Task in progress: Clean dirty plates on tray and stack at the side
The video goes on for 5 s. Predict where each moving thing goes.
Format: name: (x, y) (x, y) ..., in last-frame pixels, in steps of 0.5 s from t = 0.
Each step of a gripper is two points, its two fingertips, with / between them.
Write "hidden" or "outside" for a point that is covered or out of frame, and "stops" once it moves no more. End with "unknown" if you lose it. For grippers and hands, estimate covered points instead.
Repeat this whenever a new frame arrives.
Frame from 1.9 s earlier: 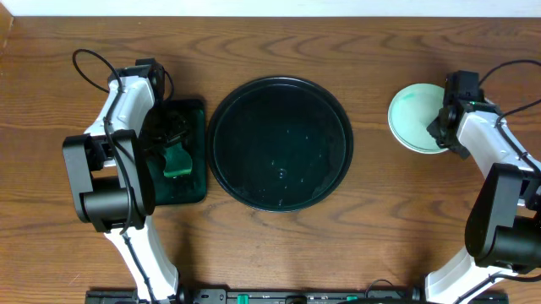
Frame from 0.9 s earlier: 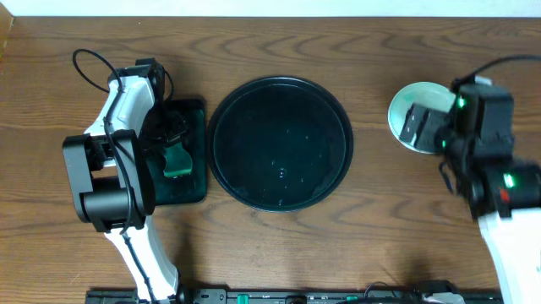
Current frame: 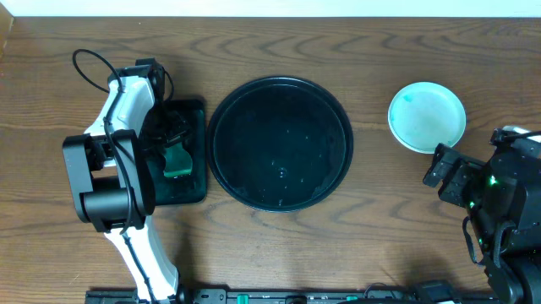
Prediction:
robot's right gripper: (439, 147)/(495, 165) (438, 146)/(493, 163) (452, 160)/(500, 176) (433, 157)/(470, 160) (428, 160)/(461, 163) (427, 160)/(463, 169) (413, 169)/(455, 177) stops

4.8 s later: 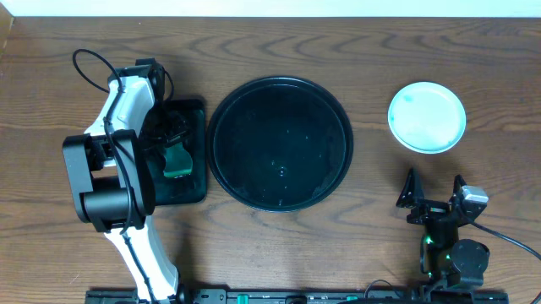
robot's left gripper: (159, 158)/(187, 146) (148, 135)/(179, 120) (154, 63)/(192, 49) (136, 11)/(183, 1) (106, 86)/(150, 87) (152, 143)/(188, 142) (148, 157)/(181, 156) (131, 163)/(162, 158) (142, 177)/(171, 166) stops

